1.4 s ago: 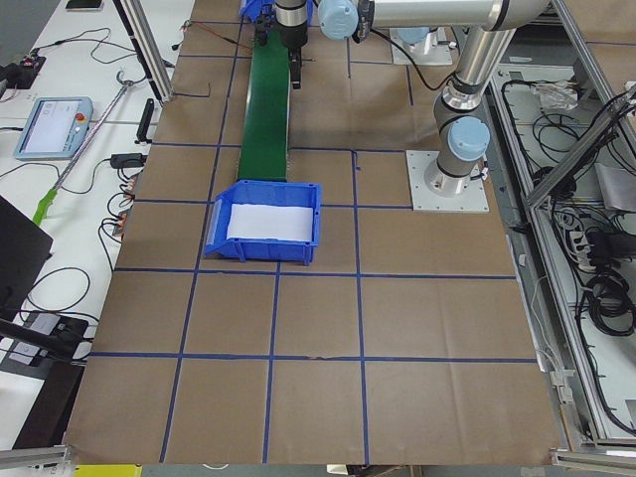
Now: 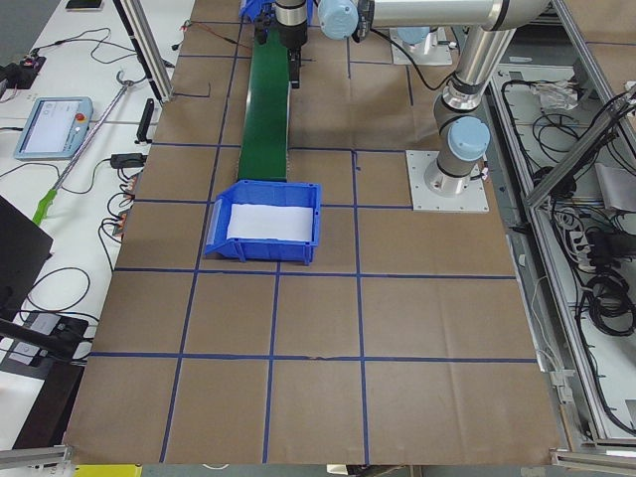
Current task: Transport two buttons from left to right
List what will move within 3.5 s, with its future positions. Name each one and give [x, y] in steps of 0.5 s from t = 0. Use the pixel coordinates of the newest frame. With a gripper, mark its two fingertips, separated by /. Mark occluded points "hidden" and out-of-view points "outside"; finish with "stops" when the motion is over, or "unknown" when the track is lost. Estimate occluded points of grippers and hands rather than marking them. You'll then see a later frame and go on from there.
robot's right gripper: [274, 3]/outside outside outside outside outside outside stops

